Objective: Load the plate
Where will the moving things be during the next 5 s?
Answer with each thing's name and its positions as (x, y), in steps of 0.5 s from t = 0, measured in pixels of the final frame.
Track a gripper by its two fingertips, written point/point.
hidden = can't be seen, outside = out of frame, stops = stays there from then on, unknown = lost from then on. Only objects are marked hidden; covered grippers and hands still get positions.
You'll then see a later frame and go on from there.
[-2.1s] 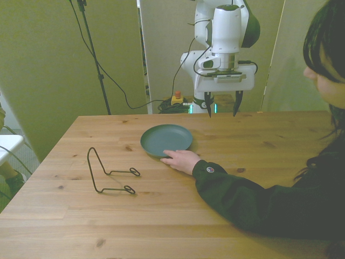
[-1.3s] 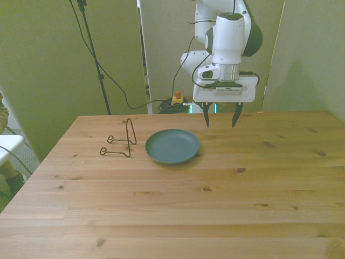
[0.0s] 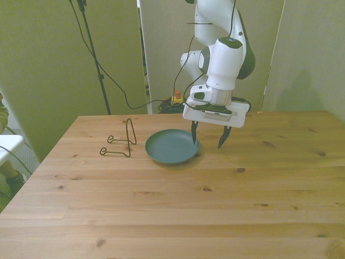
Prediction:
teal plate: (172, 147) (172, 147) (173, 147) (175, 145) (180, 143) (179, 145) (180, 143) (185, 133) (187, 122) (189, 110) (191, 99)
robot gripper: (194, 145)/(218, 149) (194, 148)/(217, 152) (193, 148)/(216, 152) (198, 149)/(211, 152) (203, 151)/(206, 151) (203, 149)/(205, 149) (205, 141)/(207, 141) (208, 124)/(209, 124) (207, 108)/(209, 107) (206, 92)/(208, 92) (206, 77)/(208, 76)

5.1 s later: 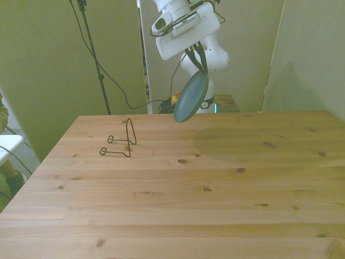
teal plate: (191, 97) (178, 87) (158, 79) (142, 77) (127, 79) (109, 82) (112, 91) (115, 100) (115, 106) (115, 110) (114, 114)
robot gripper: (205, 74)/(208, 73) (189, 63)/(191, 62) (168, 55)/(170, 53) (151, 53)/(153, 51) (136, 54)/(138, 52) (119, 57)/(121, 56) (121, 66)/(123, 64) (123, 75)/(125, 73) (124, 81)/(125, 79) (123, 85)/(125, 83) (122, 89)/(124, 88)

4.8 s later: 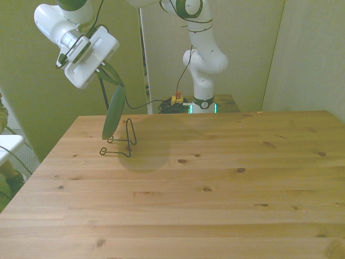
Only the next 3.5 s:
teal plate: (114, 112) (114, 117) (116, 119) (118, 123) (118, 125) (117, 127) stops
robot gripper: (122, 87)/(125, 86) (122, 92)/(124, 91) (123, 95)/(125, 93) (124, 98)/(126, 97) (124, 101)/(126, 99) (123, 104)/(126, 102) (120, 99)/(126, 92) (116, 94)/(127, 82)

